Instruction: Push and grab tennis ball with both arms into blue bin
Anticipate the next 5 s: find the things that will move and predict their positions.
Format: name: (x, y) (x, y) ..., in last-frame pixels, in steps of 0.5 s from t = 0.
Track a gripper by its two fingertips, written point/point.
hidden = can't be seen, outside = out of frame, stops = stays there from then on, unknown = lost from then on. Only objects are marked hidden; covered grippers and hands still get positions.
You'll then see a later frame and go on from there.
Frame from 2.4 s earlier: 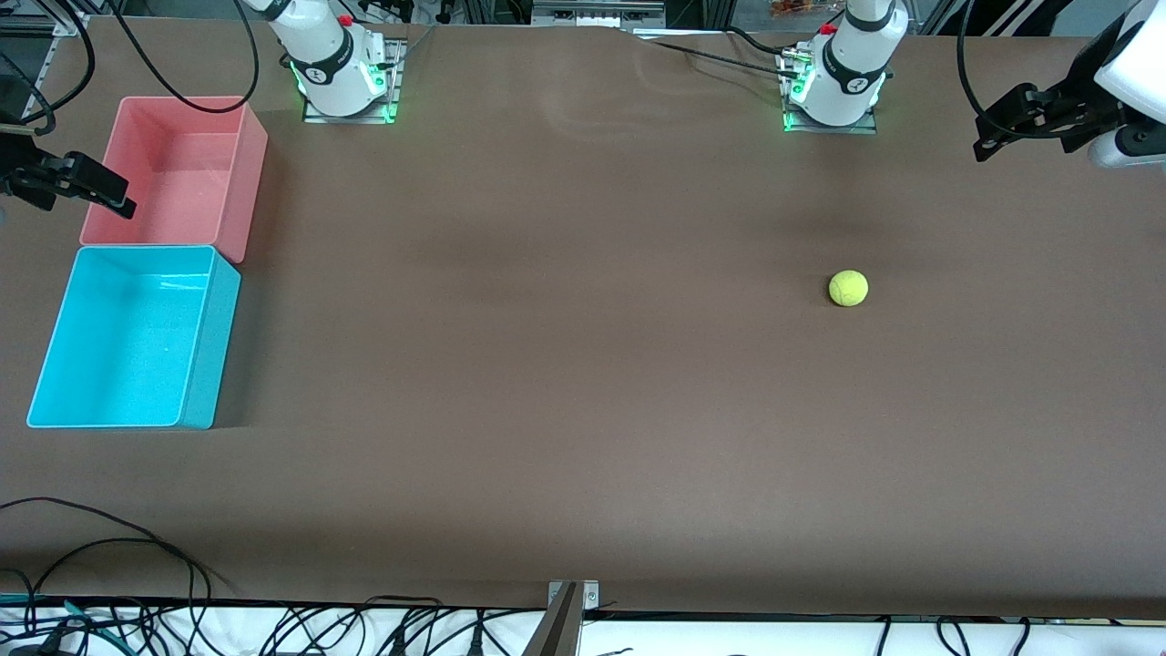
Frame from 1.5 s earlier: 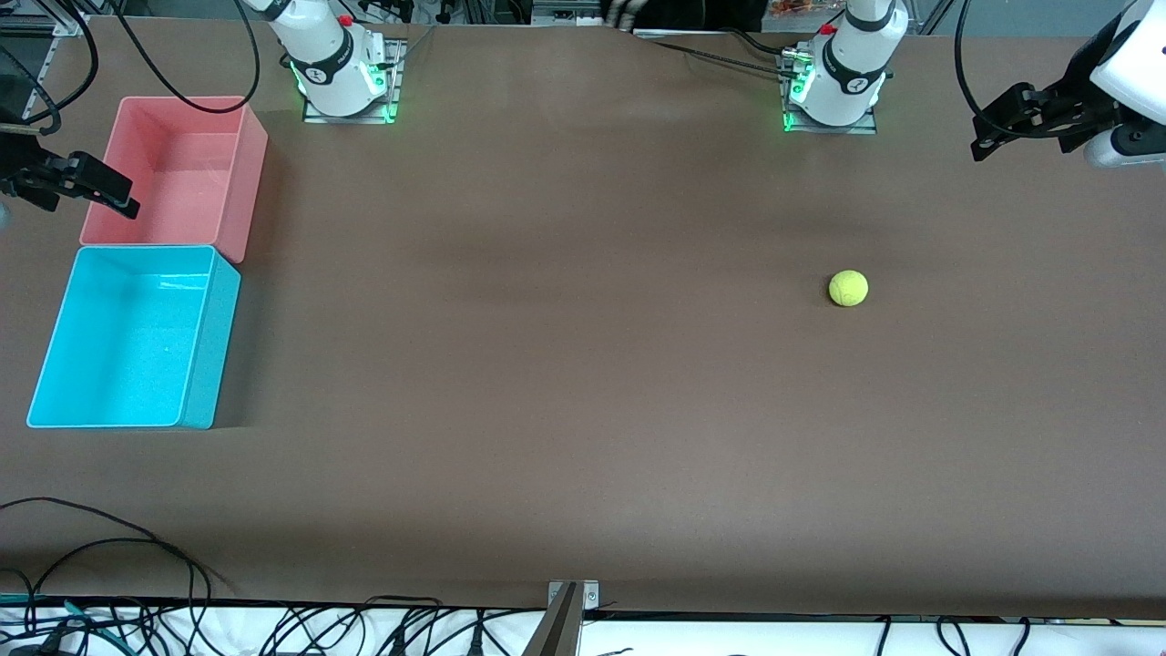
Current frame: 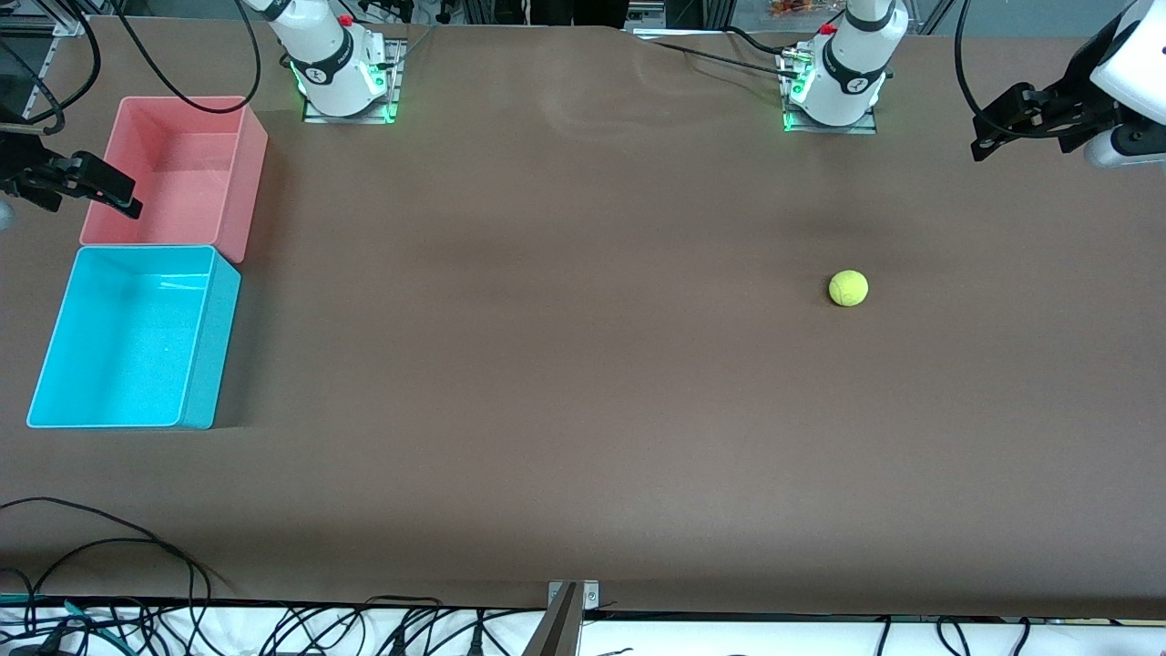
robot's left gripper: (978, 152)/(1058, 144) (979, 152)/(1059, 144) (987, 153)/(1067, 144) (988, 151)/(1068, 142) (1022, 182)/(1094, 165) (1010, 183)/(1082, 168) (1005, 195)/(1076, 181) (1004, 198)/(1075, 184) (1002, 199)/(1072, 185) (976, 200)/(1047, 188) (947, 218)/(1015, 208)

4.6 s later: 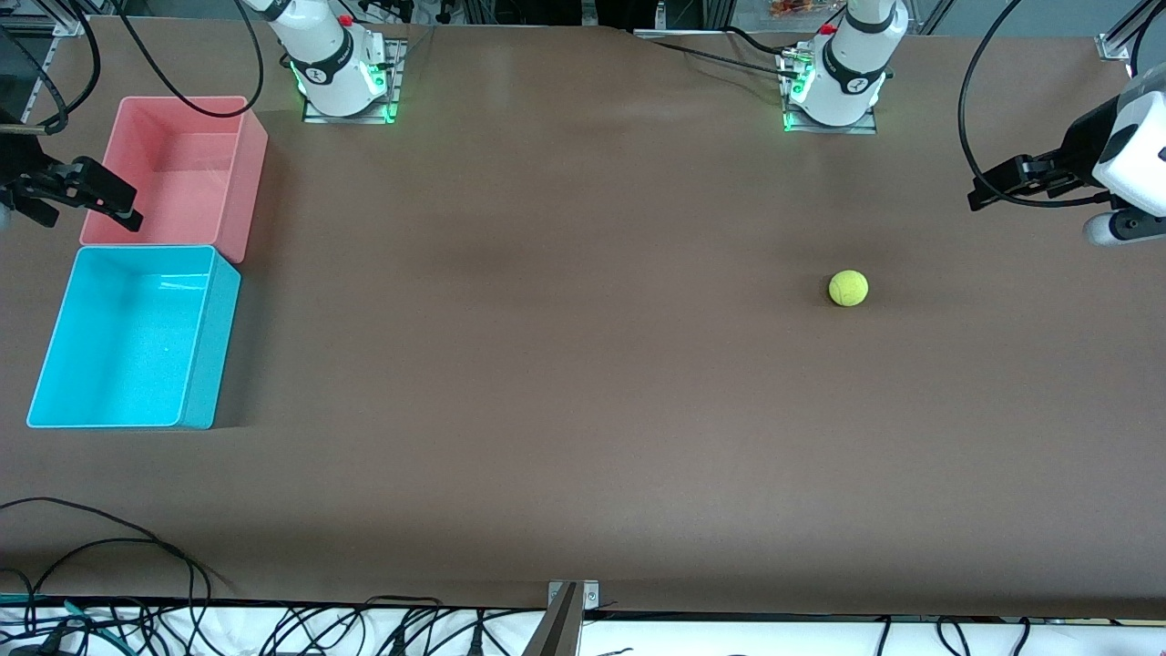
robot's left gripper: (975, 200)/(1045, 189) (944, 220)/(1011, 210) (940, 223)/(1006, 213) (923, 246)/(984, 235) (892, 270)/(948, 262) (877, 266)/(930, 260) (867, 258)/(911, 262) (889, 260)/(894, 262) (896, 259)/(897, 259) (891, 265)/(891, 265) (904, 277)/(904, 278)

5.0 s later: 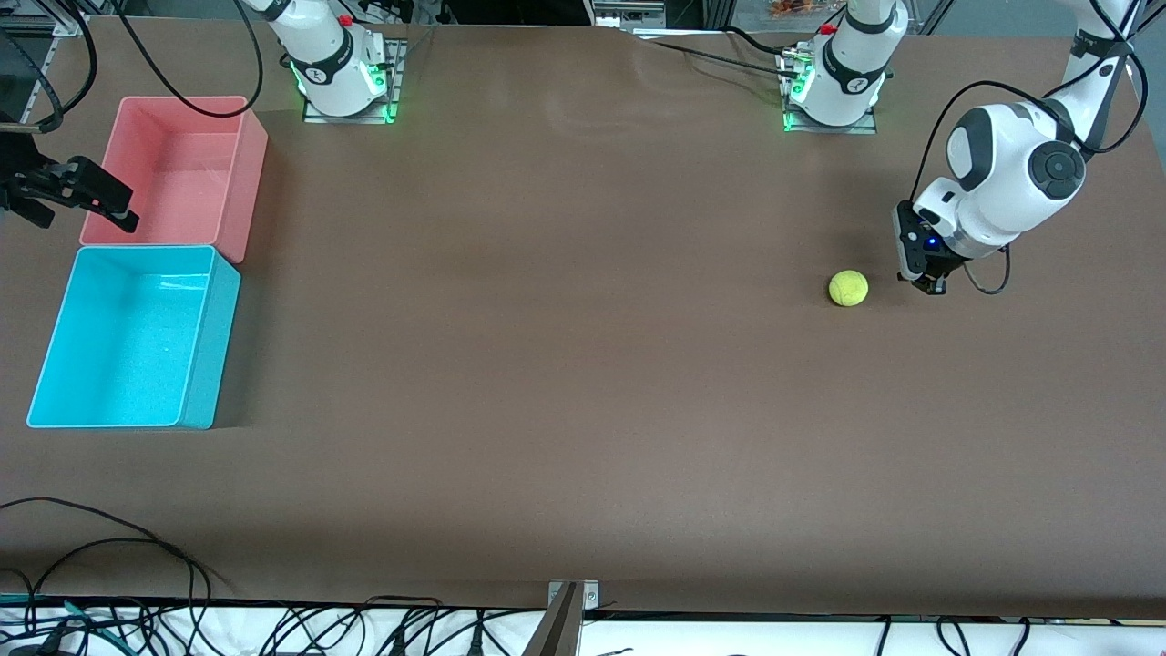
yellow-green tennis ball: (847, 288) (847, 288) (847, 288) (822, 289) (796, 290) (697, 292) (589, 296) (495, 302) (414, 311) (355, 320) (304, 331)
robot's left gripper: (904, 278)/(904, 278) (897, 289)/(897, 289) (885, 288)/(885, 288) (875, 288)/(875, 288) (835, 294)/(835, 294) (798, 295)/(798, 295) (799, 295)/(799, 295) (799, 295)/(799, 295) (800, 294)/(800, 297) (800, 281)/(810, 311) (800, 271)/(814, 313)
robot's right gripper: (52, 221)/(131, 225) (52, 221)/(130, 225) (52, 221)/(130, 225) (52, 221)/(130, 225) (52, 221)/(130, 225) (51, 223)/(129, 226) (57, 226)/(134, 229) (80, 246)/(153, 250) (167, 262)/(237, 259) (200, 273)/(268, 269) (223, 301)/(286, 296)

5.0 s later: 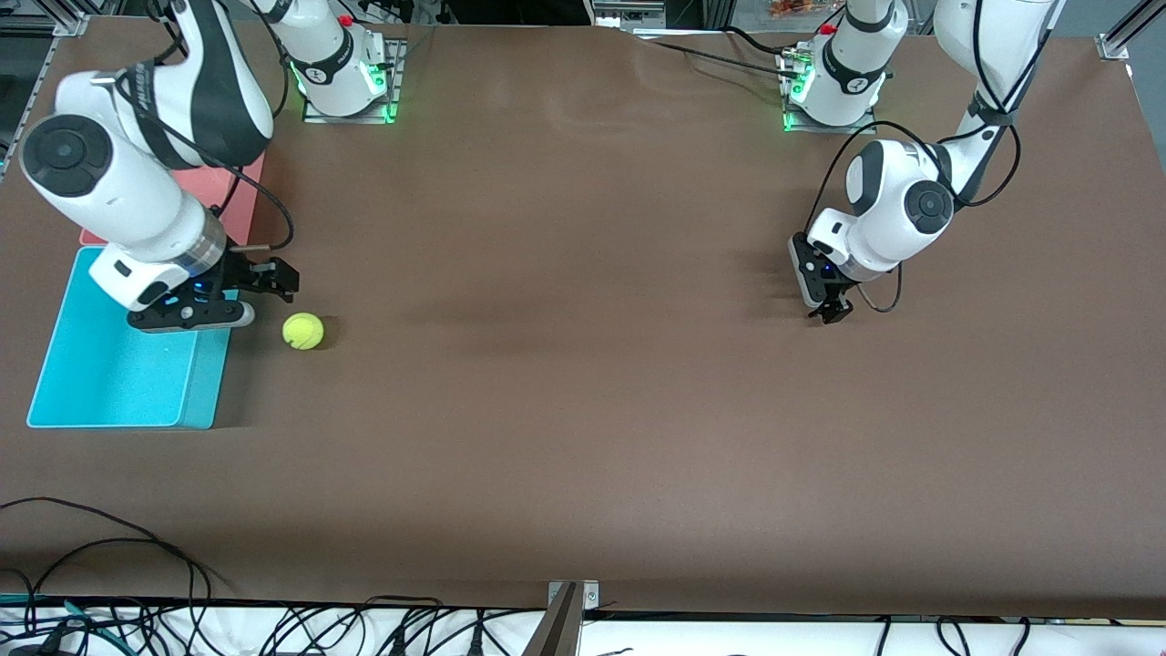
yellow-green tennis ball: (302, 332) (269, 344) (246, 352) (248, 352) hidden hidden hidden (240, 341) (212, 320) (185, 300) (179, 289)
robot's left gripper: (800, 271)/(814, 313) (815, 272)/(831, 315) (870, 271)/(897, 315) (932, 262)/(964, 311) (959, 232)/(1006, 279) (981, 200)/(1048, 234) (1007, 174)/(1082, 193) (1013, 156)/(1090, 164) (1021, 156)/(1097, 161) stops
robot's right gripper: (224, 302)/(287, 297) (226, 313)/(286, 309) (215, 333)/(273, 328) (218, 356)/(273, 348) (228, 362)/(280, 354) (232, 356)/(280, 347) (240, 355)/(274, 349) (212, 352)/(250, 346) (159, 327)/(198, 317) (152, 303)/(181, 290) (180, 295)/(202, 282)

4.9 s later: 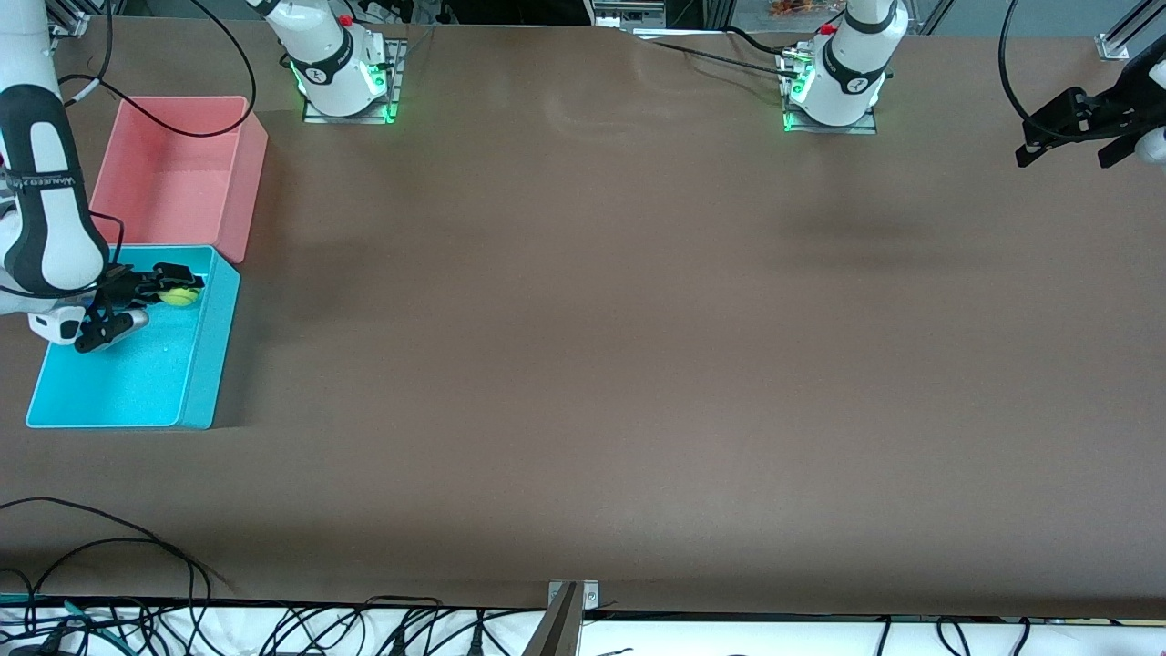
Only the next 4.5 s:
yellow-green tennis ball: (177, 288) (190, 294) (197, 302) (197, 314) (195, 323) stops
robot's right gripper: (178, 296)/(201, 283) (183, 301)/(212, 284) (176, 305)/(207, 286) (116, 310)/(159, 292) (83, 317)/(146, 303) (23, 292)/(97, 284) (6, 267)/(83, 266) (44, 254)/(117, 255) (41, 238)/(116, 238) (67, 233)/(142, 233)

